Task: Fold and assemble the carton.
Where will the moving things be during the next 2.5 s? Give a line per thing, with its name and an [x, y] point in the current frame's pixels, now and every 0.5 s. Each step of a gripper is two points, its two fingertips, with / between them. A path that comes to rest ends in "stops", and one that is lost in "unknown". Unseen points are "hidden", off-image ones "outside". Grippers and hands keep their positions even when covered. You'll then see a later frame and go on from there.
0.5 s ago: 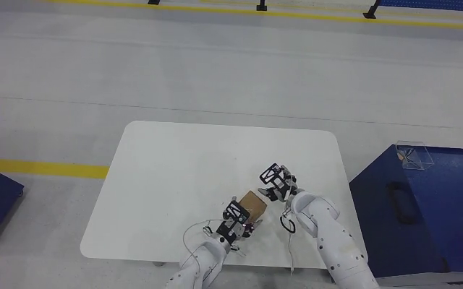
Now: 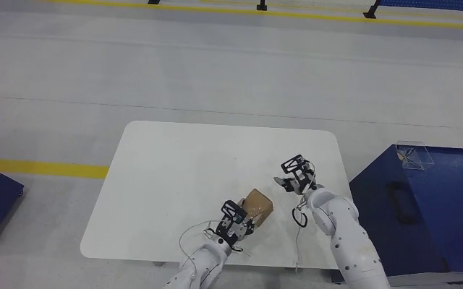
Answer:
small brown cardboard carton: [257, 207] [250, 209] [245, 209] stops
robot's left gripper: [245, 200]/[261, 212] [232, 208]/[247, 204] [213, 190]/[250, 200] [248, 197]/[253, 200] [249, 201]/[250, 201] [247, 199]/[247, 199]
robot's right gripper: [273, 180]/[305, 162] [284, 174]/[318, 160] stops

